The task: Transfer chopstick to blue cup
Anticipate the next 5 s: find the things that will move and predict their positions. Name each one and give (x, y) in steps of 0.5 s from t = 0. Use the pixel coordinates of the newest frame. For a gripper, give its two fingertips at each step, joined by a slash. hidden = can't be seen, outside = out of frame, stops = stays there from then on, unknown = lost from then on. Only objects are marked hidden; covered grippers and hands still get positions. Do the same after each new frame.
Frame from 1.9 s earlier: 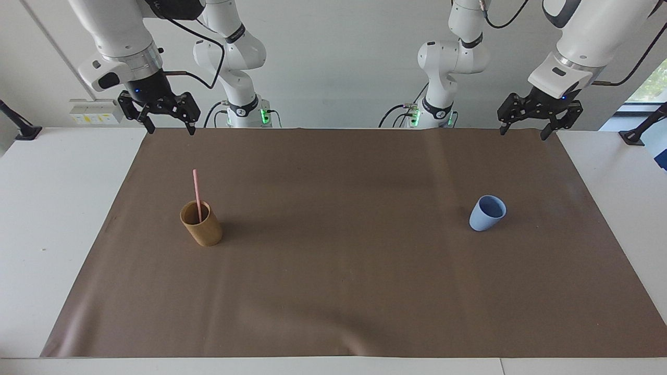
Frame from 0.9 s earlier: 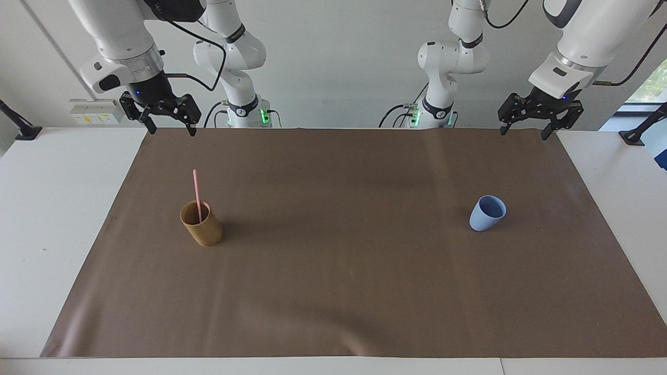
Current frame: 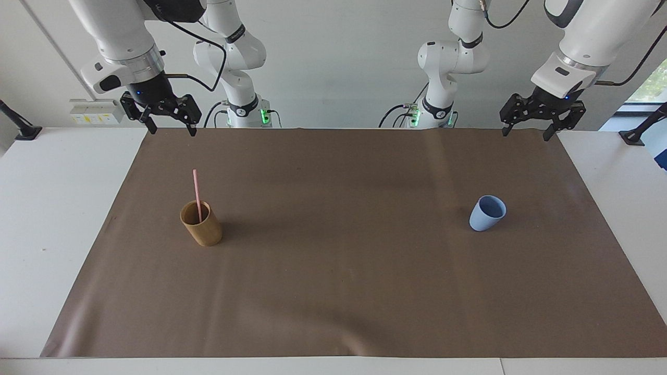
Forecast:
blue cup: (487, 213) (487, 213) (487, 213) (487, 213) (487, 213) (487, 213) (461, 210) (399, 198) (346, 187) (324, 188) (321, 190)
robot's left gripper: (507, 134)/(546, 138) (521, 151)/(559, 153) (515, 188)/(550, 190) (496, 209)/(526, 210) (490, 214)/(515, 215) (498, 216)/(500, 216) (487, 213)/(488, 213) (405, 202)/(407, 202) (353, 185)/(354, 185) (331, 190)/(332, 190) (324, 190)/(338, 190)

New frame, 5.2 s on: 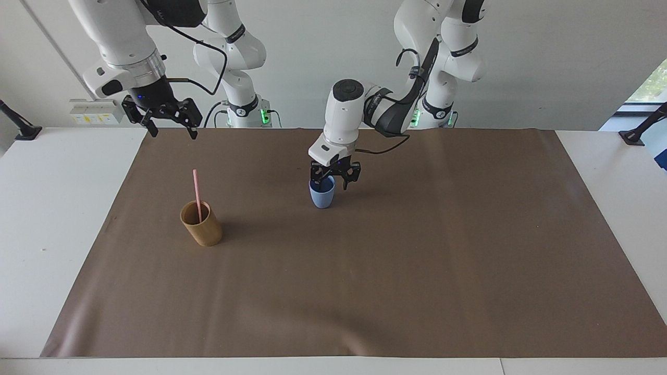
pink chopstick: (199, 204) (199, 204) (199, 204) (199, 204) (199, 204) (200, 204) (200, 199) (193, 183) (197, 159) (257, 150) (313, 146)
robot's left gripper: (320, 188)/(343, 189) (364, 175)/(395, 176) (434, 172)/(466, 174) (504, 151)/(540, 155) (527, 138)/(565, 141) (521, 137)/(558, 140) stops
robot's right gripper: (157, 135)/(193, 137) (162, 154)/(198, 156) (185, 191)/(218, 190) (180, 191)/(212, 190) (187, 189)/(209, 188) (194, 189)/(202, 188) (198, 184)/(201, 184) (191, 164)/(194, 164) (186, 124)/(189, 124) (255, 121)/(258, 121) (317, 119)/(320, 119)

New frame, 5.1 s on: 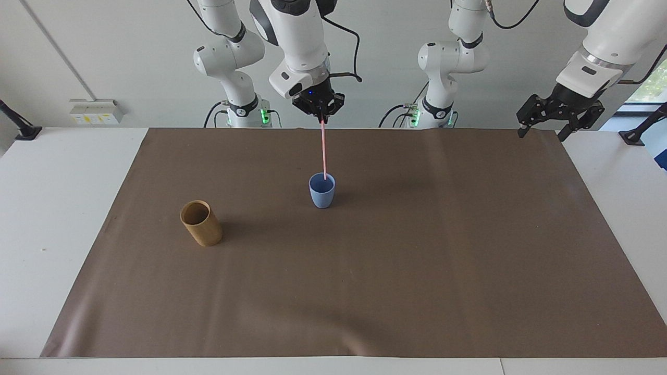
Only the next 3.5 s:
pink chopstick: (324, 145) (324, 151) (323, 163) (323, 171) stops
robot's right gripper: (322, 121)/(325, 121) (323, 130)/(326, 130) (321, 140)/(324, 141) (324, 152)/(329, 153) (312, 149)/(339, 152) (260, 153)/(294, 155) (211, 138)/(247, 141) (163, 116)/(200, 119)

